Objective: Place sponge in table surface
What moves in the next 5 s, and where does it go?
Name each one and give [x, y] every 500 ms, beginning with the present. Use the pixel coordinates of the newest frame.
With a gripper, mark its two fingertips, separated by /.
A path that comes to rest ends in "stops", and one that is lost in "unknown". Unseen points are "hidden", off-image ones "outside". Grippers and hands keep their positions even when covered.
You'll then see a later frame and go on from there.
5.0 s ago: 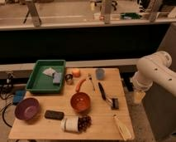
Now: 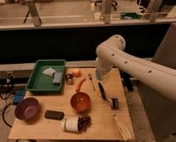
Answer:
robot gripper: [104, 82]/[106, 79] [100, 81]/[103, 78] [97, 80]/[100, 78] [93, 79]/[97, 77] [90, 78]/[94, 76] [86, 77]/[91, 76] [83, 76]/[88, 75] [79, 75]/[86, 75] [76, 74]/[83, 74] [72, 73]/[80, 73] [69, 72]/[77, 73]

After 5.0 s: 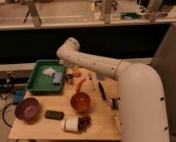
robot gripper: [69, 72]/[77, 73] [67, 72]/[75, 73] [64, 72]/[74, 73] [62, 72]/[73, 73] [60, 71]/[72, 73] [58, 71]/[70, 73] [56, 71]/[69, 73] [53, 71]/[68, 73] [51, 71]/[67, 73] [49, 70]/[65, 73] [47, 70]/[64, 73]

